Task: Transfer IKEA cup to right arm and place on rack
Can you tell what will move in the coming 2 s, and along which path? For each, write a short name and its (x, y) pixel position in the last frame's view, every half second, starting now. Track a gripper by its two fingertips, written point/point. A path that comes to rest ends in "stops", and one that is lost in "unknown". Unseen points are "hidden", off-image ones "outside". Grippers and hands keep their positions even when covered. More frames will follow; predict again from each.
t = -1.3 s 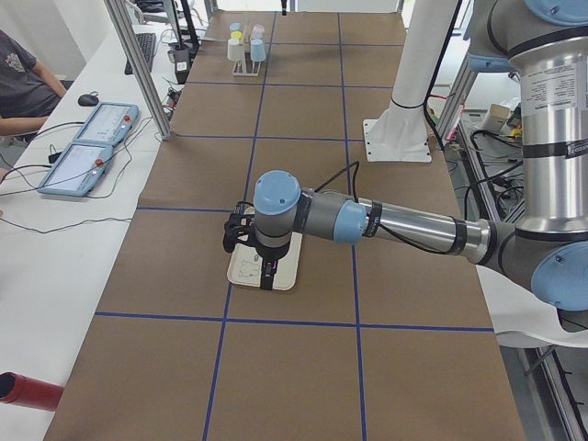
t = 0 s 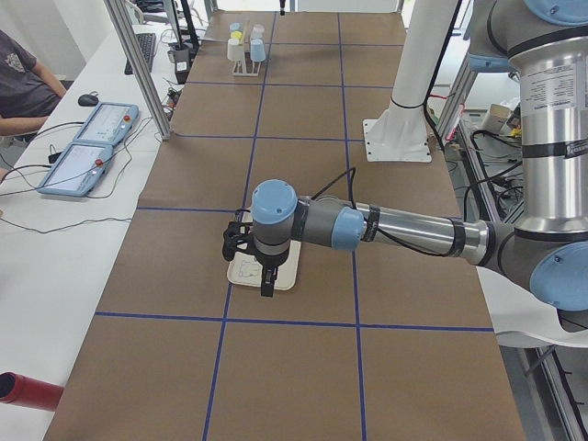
robot's left gripper: (267, 290)/(273, 259) (268, 292)/(273, 260) (272, 303)/(275, 271) (277, 301)/(278, 268) (277, 302)/(279, 269)
robot's right gripper: (282, 16)/(282, 10) (283, 16)/(283, 10) (287, 17)/(288, 11) (292, 19)/(293, 13) (294, 20)/(295, 14)

